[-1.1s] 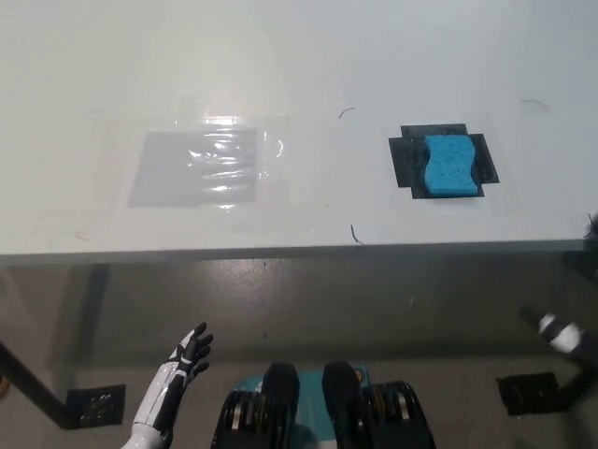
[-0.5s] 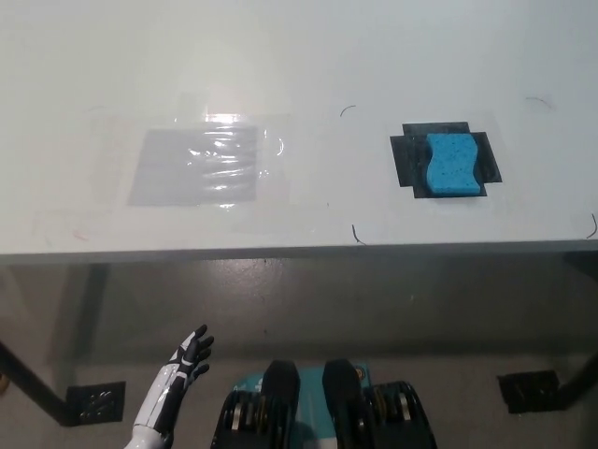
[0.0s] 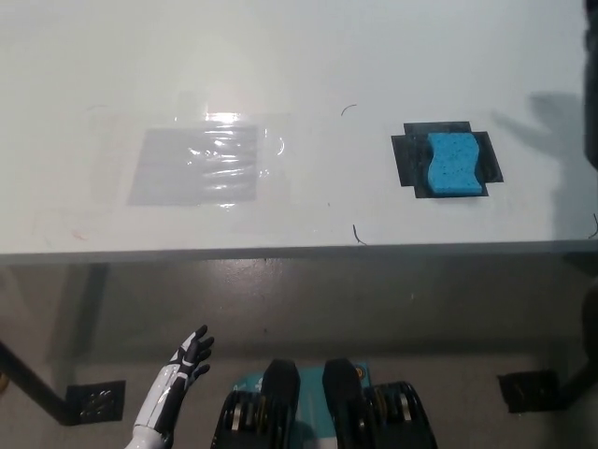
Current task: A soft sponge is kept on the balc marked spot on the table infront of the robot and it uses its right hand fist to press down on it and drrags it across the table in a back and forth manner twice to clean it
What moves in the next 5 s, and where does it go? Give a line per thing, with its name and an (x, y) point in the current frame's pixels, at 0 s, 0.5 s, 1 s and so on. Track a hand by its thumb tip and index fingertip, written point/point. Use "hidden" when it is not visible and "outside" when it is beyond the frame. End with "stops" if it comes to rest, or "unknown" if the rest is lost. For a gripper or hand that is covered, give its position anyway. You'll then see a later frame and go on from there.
blue sponge: (453, 165) (453, 165) (455, 166) (460, 171) (425, 175) (320, 196) (318, 193) (363, 180) hidden hidden (454, 172)
left hand: (213, 339)/(206, 326) (216, 338)/(209, 326) (220, 337)/(214, 325) (219, 348)/(213, 336) (220, 352)/(213, 341) (221, 352)/(216, 341) (223, 354)/(217, 341) (226, 358)/(217, 342) (229, 362)/(217, 344) (229, 366)/(217, 346) (233, 363)/(221, 343)
right hand: outside (410, 7)/(457, 41) (381, 120)/(415, 116) (383, 146)/(413, 138) (350, 152)/(393, 142) (242, 181)/(293, 166) (241, 181)/(289, 166) (290, 166)/(336, 152) outside (557, 145)/(568, 136) (398, 140)/(437, 136)

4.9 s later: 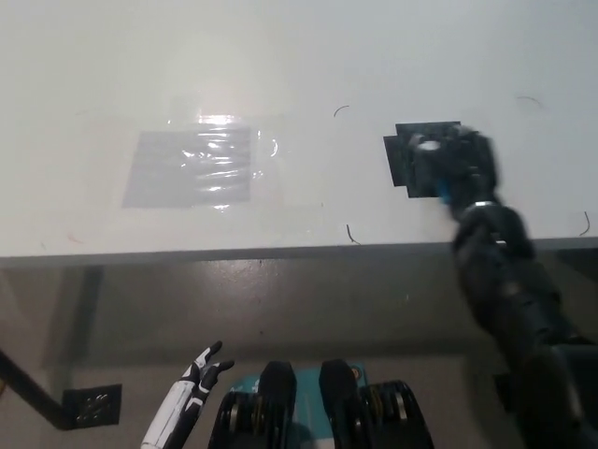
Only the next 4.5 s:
blue sponge: (463, 171) (414, 173) (420, 173) stops
left hand: (233, 363)/(221, 343) (233, 362)/(221, 342) (234, 364)/(221, 344) (234, 366)/(221, 345) (230, 364)/(221, 347) (223, 358)/(218, 347) (219, 347)/(214, 336) (216, 338)/(210, 327) (215, 334)/(210, 323) (216, 332)/(210, 321)
right hand: (411, 140)/(448, 136) (347, 139)/(393, 139) (371, 109)/(421, 109) (423, 86)/(477, 42) (502, 186)/(578, 133) (490, 340)/(551, 268) (443, 407)/(491, 323) (441, 405)/(483, 322) (440, 406)/(482, 323) (437, 407)/(478, 322)

